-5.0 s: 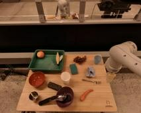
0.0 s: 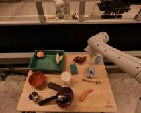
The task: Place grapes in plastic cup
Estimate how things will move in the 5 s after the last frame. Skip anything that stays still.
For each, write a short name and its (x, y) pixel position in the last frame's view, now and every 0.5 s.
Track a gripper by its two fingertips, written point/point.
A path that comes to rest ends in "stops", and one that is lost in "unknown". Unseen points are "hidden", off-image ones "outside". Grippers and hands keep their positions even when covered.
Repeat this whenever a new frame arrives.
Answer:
robot's right gripper: (92, 61)/(85, 49) (90, 60)/(83, 48) (88, 59)/(81, 48) (87, 59)/(80, 49) (86, 59)/(78, 49) (84, 59)/(77, 49) (84, 59)/(77, 50) (83, 60)/(77, 50) (83, 60)/(77, 50) (83, 60)/(77, 50) (84, 59)/(78, 50)

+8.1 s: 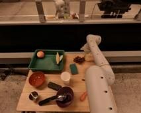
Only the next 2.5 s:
robot's right gripper: (86, 58)/(81, 49) (86, 59)/(81, 49) (85, 61)/(79, 51) (83, 63)/(77, 56) (81, 61)/(79, 59) (82, 58)/(81, 57)

